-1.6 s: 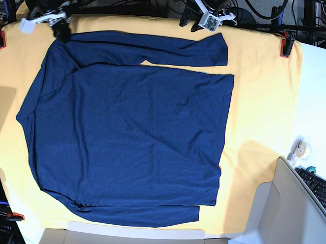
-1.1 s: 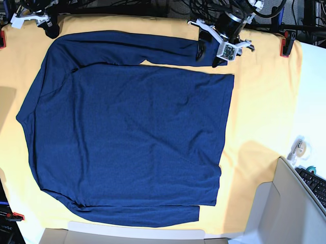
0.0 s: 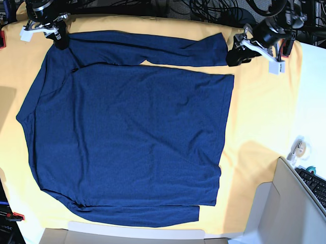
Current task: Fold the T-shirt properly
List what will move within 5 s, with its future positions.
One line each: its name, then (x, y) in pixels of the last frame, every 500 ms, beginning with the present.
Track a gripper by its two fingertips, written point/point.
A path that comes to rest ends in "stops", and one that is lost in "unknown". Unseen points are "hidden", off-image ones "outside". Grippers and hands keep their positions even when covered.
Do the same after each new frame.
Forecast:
navy long-sleeved T-shirt: (125, 129) (125, 129) (125, 129) (125, 132) (124, 138) (124, 144) stops
robot's left gripper: (238, 56)/(228, 57) (239, 43)/(232, 47) (219, 44)/(213, 48) (204, 38)/(204, 39) (204, 76)/(204, 76) (213, 93)/(213, 93) (220, 83)/(216, 83) (230, 83)/(223, 81) (240, 81)/(232, 80) stops
robot's right gripper: (68, 46)/(68, 45) (70, 46)/(70, 46) (70, 46)/(70, 46) (70, 46)/(70, 46) (59, 82)/(58, 82) (59, 92)/(59, 91) (75, 90)/(68, 82) (71, 90)/(62, 81) (46, 78)/(39, 67) (45, 84)/(42, 70) (46, 99)/(45, 85)

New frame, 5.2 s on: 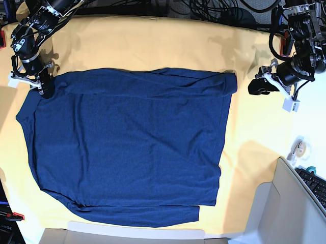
navy long-sleeved T-shirt: (124, 143) (124, 143) (124, 143) (124, 143) (124, 144) (123, 146) (125, 160) stops
robot's left gripper: (257, 88)/(249, 87) (245, 79)/(236, 78) (238, 81)/(229, 81) (227, 81)/(219, 81) (221, 78)/(221, 78) (215, 99)/(214, 99) (219, 133)/(219, 133) (224, 123)/(224, 124) (227, 119)/(221, 120) (231, 116)/(225, 116) (230, 111)/(224, 111)
robot's right gripper: (53, 95)/(52, 89) (54, 93)/(53, 90) (54, 93)/(53, 90) (54, 92)/(53, 89) (53, 91)/(53, 90) (51, 96)/(50, 95) (44, 129)/(44, 128) (45, 122)/(45, 121) (48, 125)/(47, 113) (39, 115)/(40, 103) (34, 118)/(37, 105)

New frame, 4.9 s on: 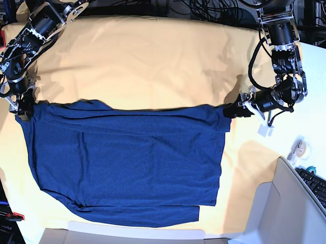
navy long-sleeved T-shirt: (125, 162) (125, 162) (125, 162) (125, 162) (125, 162) (127, 160) (125, 144) (121, 121) (119, 108) (118, 105) (117, 108)
robot's left gripper: (231, 111)/(224, 111) (232, 112)/(225, 113) (228, 119)/(222, 122) (213, 119)/(206, 122) (209, 116)/(208, 117) (218, 108)/(218, 108) (232, 95)/(231, 96) (238, 69)/(238, 69) (246, 44)/(246, 44) (242, 42)/(242, 41) (241, 67)/(240, 67)
robot's right gripper: (34, 117)/(37, 104) (35, 122)/(37, 109) (35, 122)/(38, 109) (35, 122)/(38, 109) (37, 118)/(38, 111) (42, 111)/(42, 109) (30, 95)/(30, 93) (15, 61)/(15, 60) (13, 54)/(13, 53) (17, 50)/(17, 49) (20, 52)/(20, 50)

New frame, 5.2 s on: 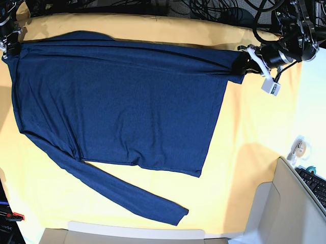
robot's left gripper: (235, 66)/(235, 66) (241, 66)/(236, 64) (242, 67)/(236, 65) (242, 65)/(236, 63) (241, 65)/(236, 64) (241, 58)/(236, 56) (241, 60)/(235, 58) (241, 84)/(236, 82) (249, 127)/(242, 127) (222, 145)/(216, 147) (220, 158)/(214, 162)
robot's right gripper: (21, 53)/(21, 52) (23, 54)/(23, 51) (26, 53)/(27, 49) (33, 47)/(34, 44) (34, 47)/(37, 38) (41, 15)/(45, 5) (25, 25)/(28, 16) (11, 98)/(3, 93) (36, 145)/(24, 145) (31, 126)/(20, 123) (33, 124)/(23, 120)

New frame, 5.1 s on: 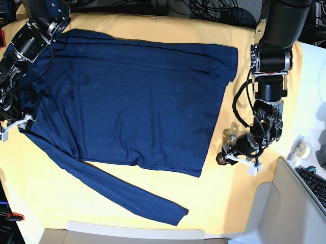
robot's left gripper: (222, 158)/(215, 162) (209, 154)/(202, 157) (196, 155)/(190, 158) (192, 154)/(192, 154) (192, 153)/(191, 153) (192, 153)/(192, 153) (192, 151)/(191, 152) (192, 151)/(191, 152) (192, 151)/(191, 152) (188, 149)/(187, 150) (197, 147)/(196, 147)
robot's right gripper: (33, 124)/(23, 120) (33, 124)/(23, 120) (33, 124)/(23, 120) (32, 126)/(22, 122) (32, 134)/(23, 129) (28, 132)/(18, 129) (36, 130)/(27, 126) (33, 127)/(23, 124) (30, 127)/(21, 123) (30, 127)/(29, 127) (28, 122)/(28, 122)

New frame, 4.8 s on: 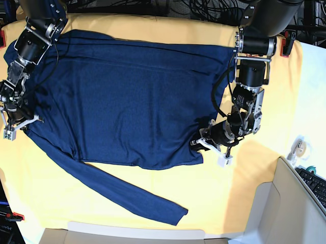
navy long-sleeved T-shirt: (116, 108) (116, 105) (116, 100) (116, 96) stops
robot's left gripper: (188, 147)/(187, 147) (204, 147)/(203, 147) (212, 134)/(211, 134) (229, 125)/(228, 125) (228, 116)/(227, 116) (230, 116)/(225, 115) (230, 115)/(225, 114) (233, 116)/(227, 116) (253, 118)/(246, 120) stops
robot's right gripper: (30, 125)/(30, 125) (24, 118)/(23, 118) (20, 113)/(20, 113) (18, 108)/(18, 108) (20, 100)/(19, 100) (24, 98)/(17, 97) (23, 102)/(16, 101) (7, 109)/(0, 107) (33, 142)/(26, 140) (72, 162)/(62, 161) (85, 151)/(75, 151)

